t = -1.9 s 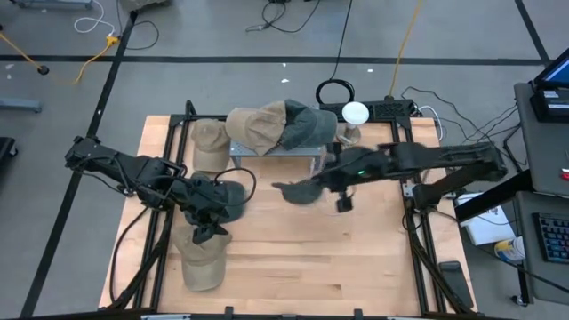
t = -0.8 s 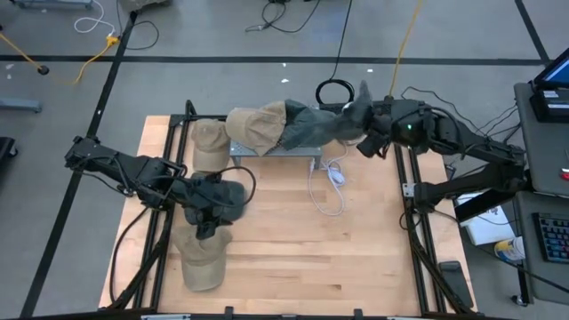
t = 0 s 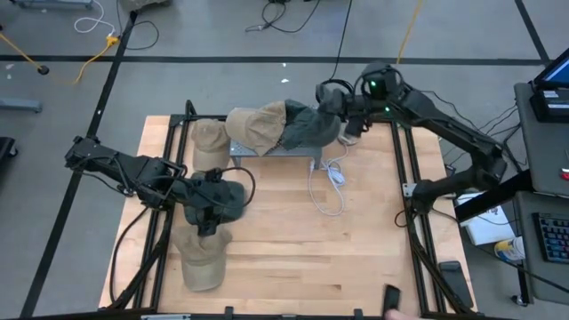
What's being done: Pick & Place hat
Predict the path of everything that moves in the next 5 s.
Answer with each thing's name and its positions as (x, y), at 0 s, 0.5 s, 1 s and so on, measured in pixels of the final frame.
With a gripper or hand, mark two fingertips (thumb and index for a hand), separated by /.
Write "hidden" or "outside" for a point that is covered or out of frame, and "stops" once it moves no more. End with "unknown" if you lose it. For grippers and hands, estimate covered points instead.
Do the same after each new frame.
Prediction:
dark green cap: (324, 116) (310, 120) (305, 122) (301, 124) stops
hand on the right: (391, 310)/(384, 317) (340, 284)/(324, 297) (316, 274)/(301, 286) (311, 275)/(300, 287) (317, 273)/(309, 285) outside outside outside outside outside outside
robot's left gripper: (236, 200)/(234, 219) (237, 194)/(237, 212) (244, 188)/(244, 206) (244, 187)/(245, 205) (244, 187)/(245, 205) (244, 182)/(247, 199) (241, 185)/(249, 196) (229, 196)/(240, 203) (229, 197)/(244, 202) stops
robot's right gripper: (319, 110)/(318, 110) (298, 108)/(297, 108) (285, 111)/(284, 110) (281, 120)/(278, 116) (284, 116)/(281, 106) (293, 100)/(297, 87) (298, 135)/(303, 127) (291, 167)/(297, 161) (299, 180)/(303, 174) (326, 168)/(326, 159) (337, 165)/(336, 155)

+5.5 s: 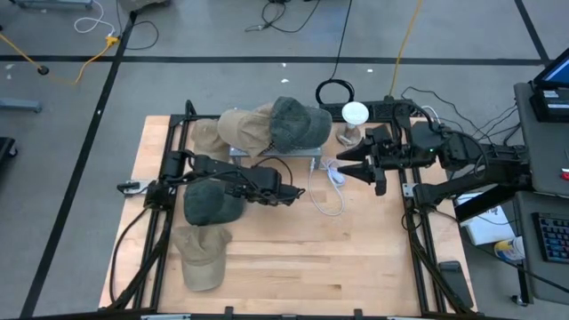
dark green cap: (215, 201) (210, 202) (204, 203) (212, 206) (240, 209) (272, 203) (286, 203) (292, 208) (292, 212) (297, 220) (320, 231)
robot's left gripper: (236, 192)/(251, 196) (222, 196)/(236, 199) (222, 200)/(227, 201) (228, 206)/(229, 206) (250, 212)/(251, 213) (267, 203)/(267, 203) (273, 209)/(274, 210) (275, 207)/(275, 207) (276, 210)/(277, 211) (280, 214)/(280, 215) (274, 205)/(273, 220)
robot's right gripper: (337, 169)/(336, 158) (337, 168)/(336, 158) (337, 168)/(336, 157) (337, 169)/(336, 157) (337, 169)/(337, 161) (340, 184)/(340, 178) (331, 201)/(331, 187) (311, 214)/(312, 200) (302, 220)/(304, 206) (304, 211)/(304, 211) (341, 201)/(341, 201)

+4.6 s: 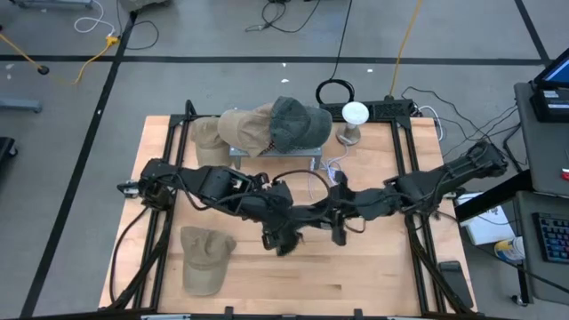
dark green cap: (298, 222) (325, 234) (373, 269) (362, 247) (354, 235) (346, 231) (345, 232) (345, 235) (367, 220) (357, 215) (338, 213)
robot's left gripper: (279, 213)/(281, 217) (272, 202)/(271, 218) (277, 197)/(271, 213) (287, 190)/(284, 204) (292, 211)/(288, 224) (292, 209)/(289, 222) (291, 214)/(291, 217) (291, 207)/(290, 209) (293, 196)/(291, 210) (298, 184)/(298, 201) (304, 188)/(303, 203)
robot's right gripper: (308, 209)/(308, 209) (349, 202)/(349, 202) (401, 211)/(401, 211) (411, 200)/(411, 200) (404, 189)/(404, 189) (392, 188)/(392, 188) (391, 188)/(391, 188) (392, 188)/(392, 188) (415, 174)/(415, 174) (406, 175)/(406, 175) (391, 170)/(391, 170)

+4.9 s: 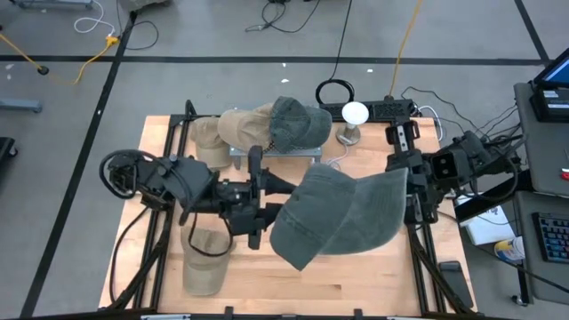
dark green cap: (340, 213) (333, 212) (325, 189) (318, 167) (311, 144) (301, 120) (291, 96) (309, 100) (317, 100) (311, 102) (311, 105)
hand on the left: outside outside outside outside outside outside outside (275, 291)/(289, 310) (277, 271)/(293, 286) (273, 270)/(289, 284) (273, 274)/(289, 287)
robot's left gripper: (305, 191)/(304, 207) (301, 188)/(301, 191) (295, 176)/(295, 177) (303, 128)/(303, 128) (295, 76)/(296, 78) (306, 69)/(306, 71) (309, 68)/(309, 69) (320, 54)/(320, 55) (326, 59)/(325, 60) (322, 65)/(322, 66) (323, 70)/(323, 71)
robot's right gripper: (390, 170)/(390, 170) (384, 174)/(383, 173) (375, 182)/(372, 175) (416, 216)/(409, 209) (440, 209)/(427, 198) (430, 197)/(414, 169) (412, 179)/(403, 151) (378, 154)/(382, 129) (374, 150)/(380, 125) stops

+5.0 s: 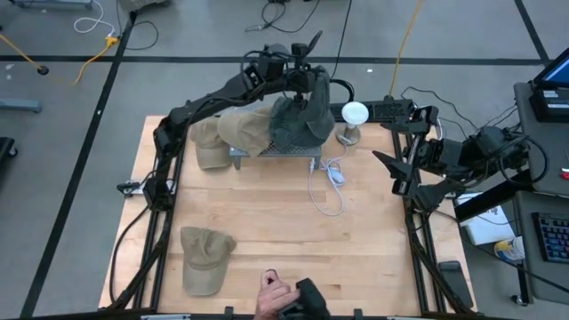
dark green cap: (311, 105) (300, 103) (296, 108) (296, 112) (295, 114) stops
hand on the left: (273, 274)/(289, 287) (253, 279)/(265, 292) (247, 294)/(254, 305) (236, 298)/(248, 307) (220, 300)/(233, 308) (211, 304)/(224, 311) (207, 309)/(220, 316) outside outside outside outside
robot's left gripper: (323, 70)/(323, 71) (308, 67)/(308, 69) (299, 75)/(300, 76) (294, 90)/(295, 90) (287, 97)/(288, 98) (277, 98)/(277, 99) (274, 103)/(275, 110) (267, 100)/(269, 109) (250, 135)/(253, 144) (227, 190)/(227, 198) (207, 203)/(205, 213)
robot's right gripper: (373, 150)/(380, 125) (373, 147)/(381, 123) (370, 150)/(377, 125) (368, 151)/(375, 127) (368, 152)/(374, 127) (367, 152)/(374, 128) (365, 155)/(371, 131) (363, 157)/(369, 133) (361, 159)/(366, 136) (355, 167)/(359, 144) (345, 174)/(349, 152)

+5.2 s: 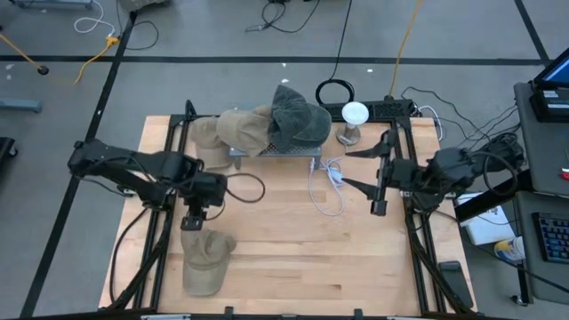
tan cap: (206, 260) (206, 260) (206, 260) (206, 260) (206, 257) (207, 254) (214, 236) (223, 213) (220, 192) (227, 158) (236, 123)
robot's left gripper: (206, 208)/(203, 220) (205, 225)/(204, 236) (201, 229)/(201, 241) (209, 225)/(209, 239) (211, 223)/(210, 237) (212, 228)/(212, 230) (218, 219)/(217, 222) (217, 201)/(215, 203) (216, 168)/(214, 170) (216, 130)/(214, 131) (228, 92)/(226, 93)
robot's right gripper: (341, 177)/(345, 155) (340, 178)/(343, 156) (340, 179)/(343, 157) (339, 180)/(342, 158) (339, 180)/(342, 158) (339, 180)/(342, 158) (340, 178)/(343, 156) (341, 175)/(345, 152) (341, 175)/(345, 152) (340, 173)/(346, 152) (342, 162)/(349, 142)

